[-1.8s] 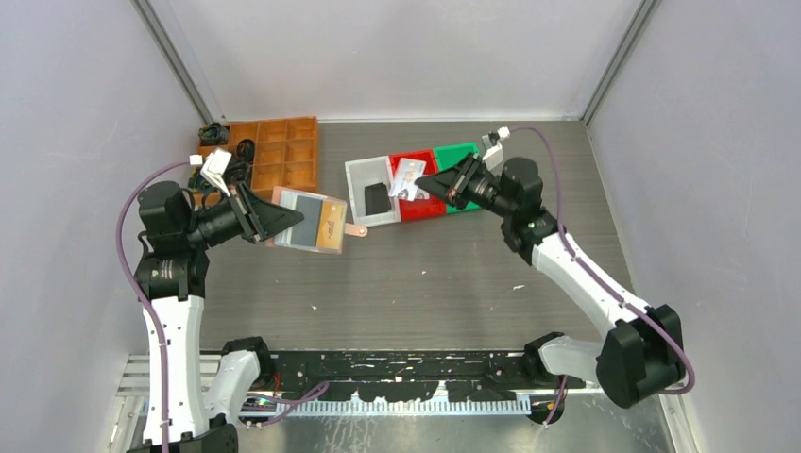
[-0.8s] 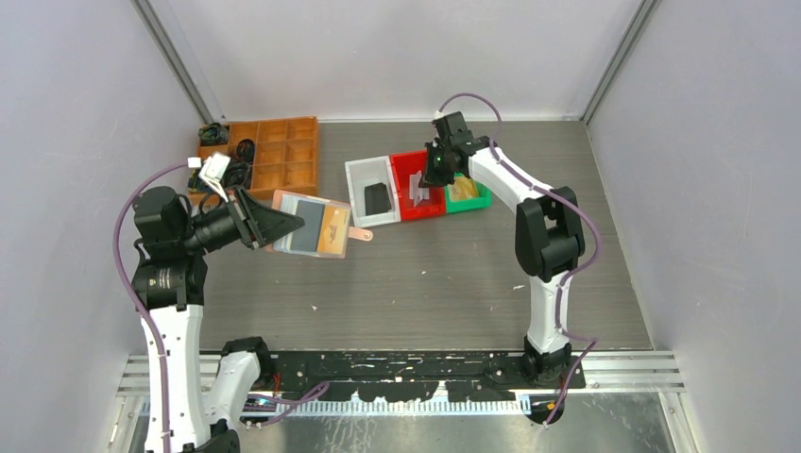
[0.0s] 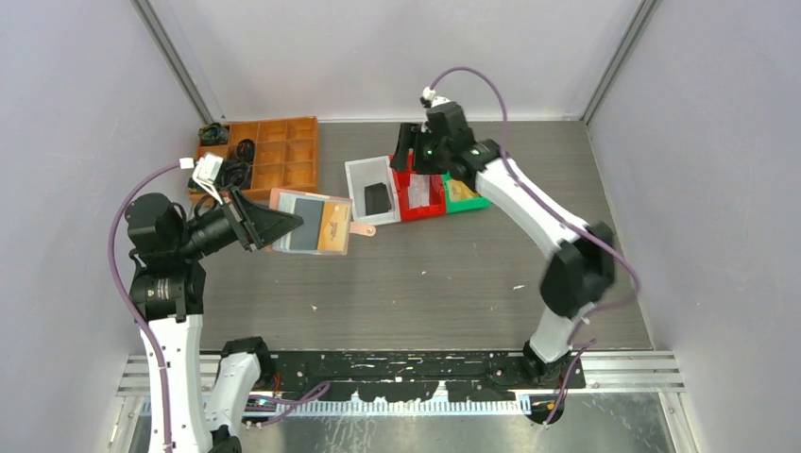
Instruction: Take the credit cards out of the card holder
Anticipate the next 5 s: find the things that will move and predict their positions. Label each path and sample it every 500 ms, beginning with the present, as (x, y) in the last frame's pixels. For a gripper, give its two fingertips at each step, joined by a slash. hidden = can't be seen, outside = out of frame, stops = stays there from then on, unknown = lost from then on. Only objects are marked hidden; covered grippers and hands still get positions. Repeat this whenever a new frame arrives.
pink card holder: (310, 223) (306, 207) (301, 199) (317, 220) (336, 246) (330, 262) (318, 265) (315, 250) (313, 231) (318, 232) (330, 251)
orange card: (333, 226) (331, 208) (328, 197) (336, 213) (346, 234) (335, 248) (319, 252) (314, 234) (310, 212) (311, 213) (316, 237)
robot's left gripper: (297, 215)/(301, 216) (290, 195)/(293, 196) (288, 189)/(290, 188) (290, 200)/(298, 200) (282, 206)/(305, 231) (304, 231)/(311, 254) (313, 248)/(314, 252) (312, 231)/(312, 231) (306, 207)/(306, 208) (303, 206)/(307, 207) (314, 234)/(316, 238)
robot's right gripper: (394, 164)/(419, 165) (370, 202)/(383, 212) (331, 212)/(338, 220) (348, 206)/(348, 207) (359, 236)/(360, 236) (353, 265)/(354, 264) (333, 258)/(333, 256) (322, 246)/(329, 239) (318, 222)/(317, 221) (321, 239)/(322, 239) (338, 265)/(341, 261)

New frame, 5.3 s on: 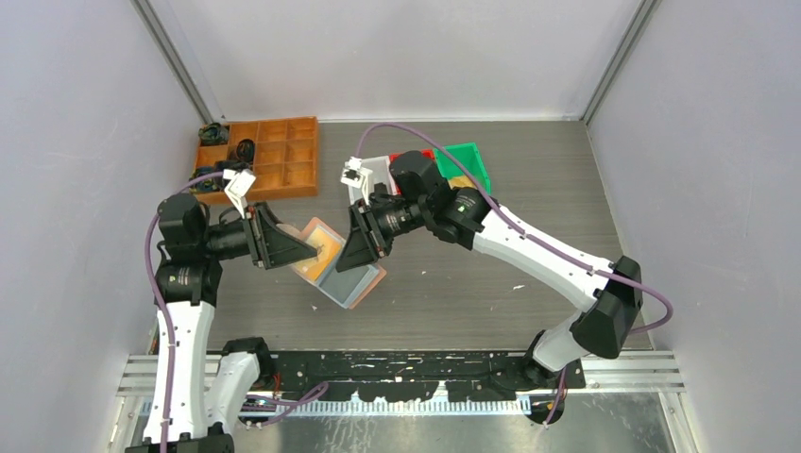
pink card holder: (338, 263) (331, 250) (322, 231) (318, 220) (316, 213) (312, 207) (312, 206) (306, 203) stops
orange card: (319, 253) (315, 242) (310, 226) (307, 217) (304, 211) (300, 206) (299, 205) stops
robot's left gripper: (316, 244)/(316, 249) (317, 253)/(317, 254) (313, 229)/(314, 230) (310, 217)/(311, 217) (308, 212)/(309, 212) (306, 207)/(306, 207) (305, 206)/(305, 205) stops
robot's right gripper: (337, 268)/(340, 264) (336, 264)/(339, 259) (367, 199)/(377, 198) (323, 224)/(330, 228) (316, 224)/(323, 228) (311, 212)/(316, 216) (312, 207)/(318, 212) (302, 206)/(309, 211) stops

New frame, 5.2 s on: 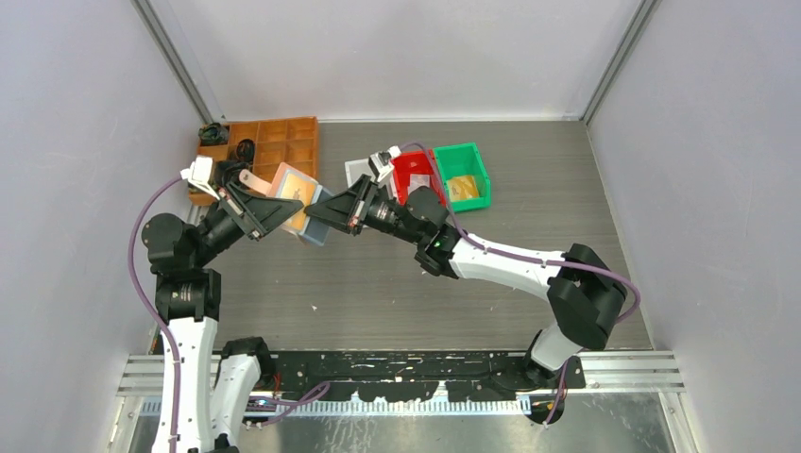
pink card holder: (300, 203) (306, 207) (306, 206) (306, 207) (306, 208) (305, 208) (308, 218) (312, 228) (314, 231) (315, 226) (314, 219)
orange card: (295, 201) (305, 207) (305, 206) (307, 207) (317, 214) (362, 206) (436, 172) (463, 165) (458, 184) stops
robot's left gripper: (301, 203)/(302, 201) (304, 206)/(304, 205) (304, 205)/(304, 205) (302, 203)/(303, 203) (304, 204)/(304, 203) (301, 202)/(302, 201) (305, 217)/(306, 218) (307, 228)/(308, 228) (308, 228)/(309, 229) (308, 223)/(309, 224) (306, 213)/(307, 214)
robot's right gripper: (305, 210)/(305, 211) (316, 215)/(316, 215) (315, 207)/(314, 212) (313, 209)/(313, 209) (323, 217)/(323, 217) (360, 216)/(360, 216) (461, 161)/(461, 161) (472, 182)/(473, 182) (458, 183)/(458, 183) (453, 168)/(478, 173) (378, 223)/(397, 208)

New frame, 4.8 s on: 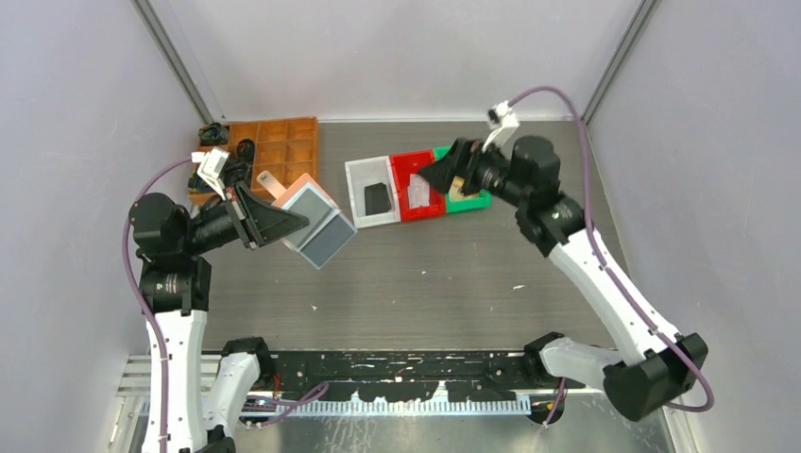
pink card holder: (314, 220) (314, 217) (314, 215) (315, 215) (309, 218) (315, 238) (324, 243) (328, 246) (330, 242) (323, 233) (316, 217)
black card: hidden hidden hidden hidden hidden (299, 229) (307, 234) (311, 236) (312, 231) (311, 222) (305, 208)
robot's left gripper: (307, 217)/(307, 217) (306, 212)/(306, 212) (306, 210)/(306, 210) (305, 211)/(306, 211) (306, 216)/(306, 216) (304, 212)/(307, 215) (291, 196)/(301, 198) (298, 199)/(303, 201) (303, 230)/(312, 238) (309, 231)/(311, 232) (300, 212)/(302, 212)
robot's right gripper: (417, 171)/(444, 168) (356, 250)/(369, 230) (345, 236)/(356, 214) (341, 241)/(348, 219) (327, 220)/(330, 203) (313, 222)/(312, 221) (323, 228)/(322, 226) (325, 231)/(325, 230) (322, 225)/(322, 224) (321, 216)/(328, 209) (340, 189)/(345, 189)

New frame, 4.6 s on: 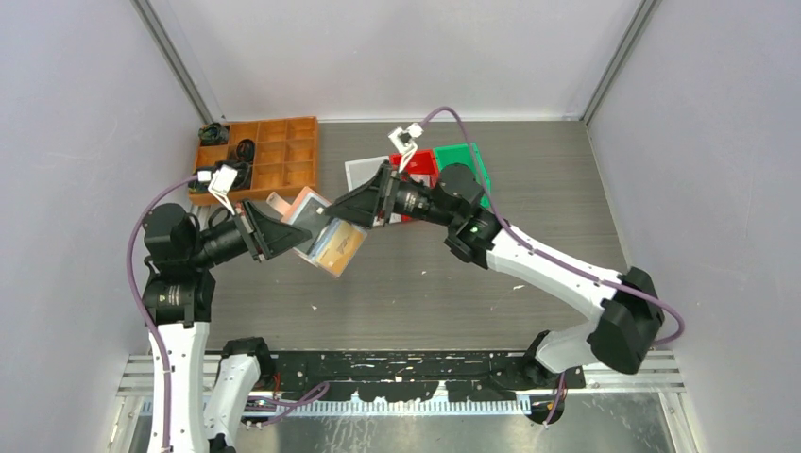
pink card holder: (322, 231) (315, 214) (310, 209) (307, 204) (304, 200) (307, 198) (309, 208) (314, 202) (314, 201) (312, 204) (309, 207)
black card: (310, 220) (304, 206) (301, 201) (300, 200) (300, 199) (302, 197) (297, 201) (311, 200) (311, 200) (311, 201) (319, 207)
robot's left gripper: (308, 228)/(309, 229) (300, 211)/(302, 210) (301, 207)/(303, 206) (299, 209)/(302, 210) (299, 206)/(301, 207) (300, 202)/(301, 203) (302, 214)/(305, 216) (306, 209)/(307, 209) stops
robot's right gripper: (326, 208)/(335, 201) (333, 194)/(339, 196) (314, 211)/(317, 216) (308, 208)/(309, 212) (307, 208)/(308, 211) (314, 203)/(314, 205) (314, 204)/(314, 204) (324, 207)/(324, 207) (324, 201)/(324, 204) (322, 201)/(322, 201) (329, 207)/(329, 207)

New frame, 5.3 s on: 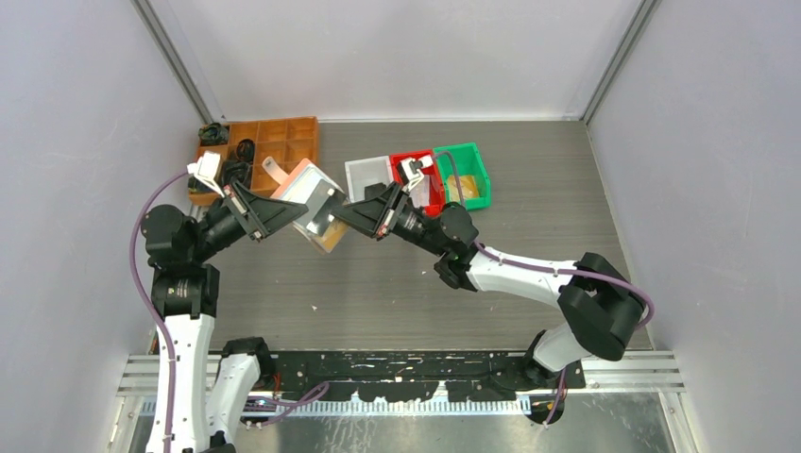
pink card holder: (309, 205) (308, 202) (307, 201) (308, 208) (312, 220) (316, 227) (318, 232) (320, 240) (320, 250) (317, 248) (312, 243)
black card: (322, 208) (324, 209) (333, 213) (368, 179) (376, 185) (374, 197) (376, 199) hidden hidden hidden hidden
robot's left gripper: (304, 204)/(304, 204) (302, 202)/(303, 202) (298, 200)/(299, 200) (294, 202)/(296, 202) (304, 222)/(306, 223) (306, 229)/(308, 231) (308, 231)/(309, 233) (310, 238)/(311, 241) (311, 247)/(311, 250) (310, 246)/(313, 261) (311, 242)/(312, 243)
robot's right gripper: (334, 209)/(333, 209) (326, 203)/(325, 204) (349, 206)/(349, 206) (398, 172)/(398, 172) (373, 192)/(374, 192) (370, 196)/(377, 195) (352, 178)/(380, 174) (358, 199)/(359, 180) (331, 265)/(330, 244) (315, 250)/(315, 248) (316, 234)/(316, 232)

